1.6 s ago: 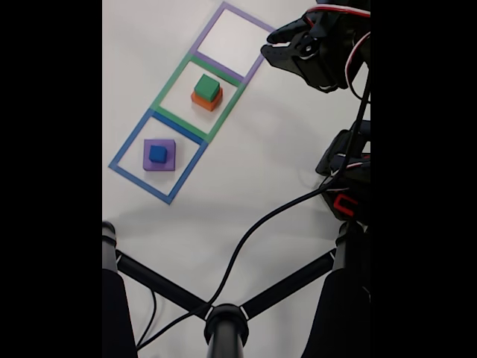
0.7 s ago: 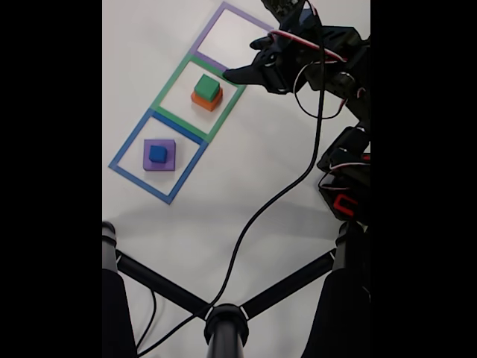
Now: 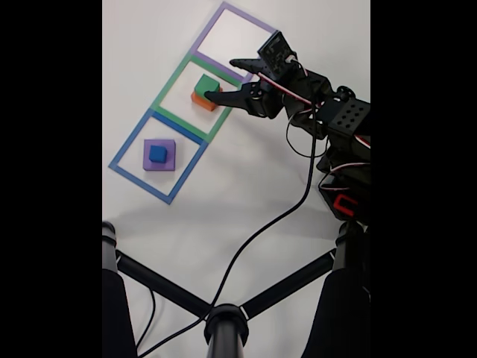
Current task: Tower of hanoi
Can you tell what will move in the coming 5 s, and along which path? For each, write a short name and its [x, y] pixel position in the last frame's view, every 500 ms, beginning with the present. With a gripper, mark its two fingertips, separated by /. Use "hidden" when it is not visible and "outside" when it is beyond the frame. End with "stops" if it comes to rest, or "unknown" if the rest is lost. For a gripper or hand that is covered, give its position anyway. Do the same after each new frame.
green cube: [207, 88] [207, 88] [207, 88] [207, 88] [207, 88] [207, 87] [207, 87] [212, 78] [223, 64] [252, 41] [294, 12]
black robot gripper: [230, 63]/[205, 95] [228, 69]/[204, 101] [226, 73]/[202, 105] [221, 75]/[198, 107] [218, 76]/[196, 106] [216, 76]/[198, 101] [214, 77]/[199, 97] [220, 69]/[205, 88] [230, 56]/[214, 76] [261, 34]/[241, 53] [304, 5]/[279, 23]

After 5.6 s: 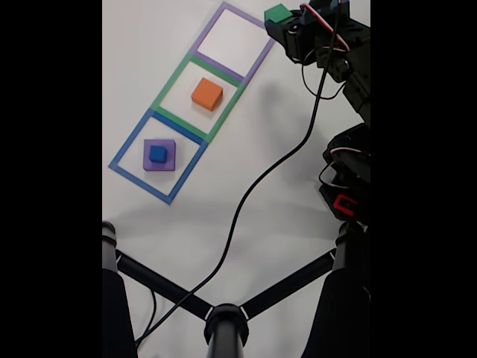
green cube: [278, 16] [260, 21] [249, 27] [243, 34] [240, 37] [239, 41] stops
black robot gripper: [287, 12]/[265, 23] [270, 17]/[249, 27] [259, 23]/[238, 32] [252, 28]/[233, 38] [249, 32]/[230, 43] [247, 35]/[227, 47] [248, 31]/[224, 46] [250, 24]/[231, 35] [245, 49]/[232, 59] [240, 74]/[233, 84] [224, 91]/[215, 116]

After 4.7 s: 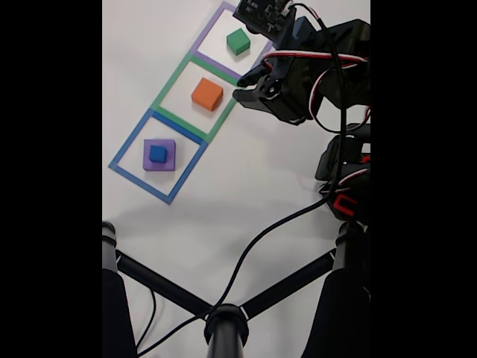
small blue cube: [158, 154] [158, 154] [158, 154] [158, 154] [158, 154] [158, 154] [158, 154] [157, 156] [159, 155] [156, 137] [162, 91]
black robot gripper: [238, 84]/[233, 94] [215, 95]/[203, 131] [186, 108]/[175, 157] [182, 122]/[174, 169] [172, 129]/[165, 176] [162, 136]/[156, 182] [155, 141]/[151, 183] [155, 146]/[150, 177] [156, 146]/[152, 168] [154, 128]/[148, 147] [162, 81]/[152, 101]

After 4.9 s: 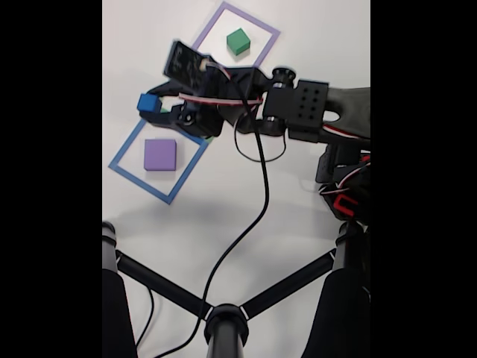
small blue cube: [149, 104] [213, 40] [260, 13] [270, 17] [264, 20] [256, 21] [248, 23] [243, 24] [241, 28] [239, 31] [240, 33]
black robot gripper: [148, 93]/[139, 113] [218, 30]/[202, 52] [269, 6]/[249, 23] [277, 11]/[258, 23] [271, 14]/[253, 24] [262, 15]/[245, 25] [254, 16]/[238, 25] [248, 17]/[233, 27] [247, 20]/[231, 29] [244, 24]/[230, 33] [245, 25]/[230, 35]

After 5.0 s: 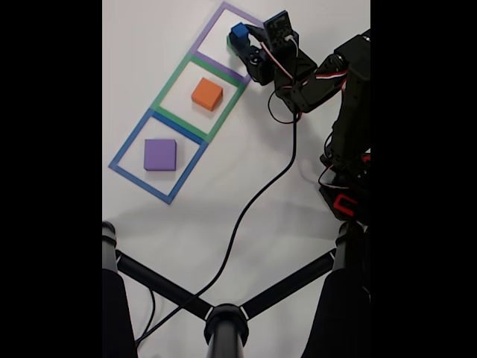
black robot gripper: [245, 25]/[230, 35] [245, 22]/[225, 34] [244, 15]/[219, 28] [250, 12]/[224, 24] [274, 38]/[259, 51] [274, 54]/[258, 73] [250, 61]/[223, 96] [237, 69]/[211, 105] [228, 73]/[203, 108] [222, 73]/[198, 107] [218, 78]/[194, 111]

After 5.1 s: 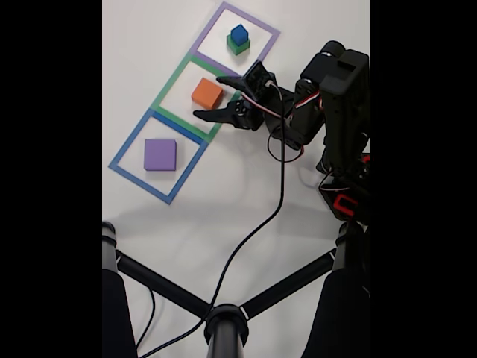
orange cube: [207, 94] [207, 94] [207, 92] [195, 68] [194, 46] [224, 79] [199, 108] [168, 131] [157, 143] [157, 150] [156, 153]
black robot gripper: [217, 79]/[193, 113] [215, 82]/[196, 110] [217, 83]/[200, 104] [206, 58]/[187, 82] [210, 33]/[186, 63] [239, 61]/[217, 101] [210, 91]/[195, 128] [175, 115]/[166, 149] [162, 129]/[154, 160] [161, 136]/[155, 166] [160, 139]/[154, 169]

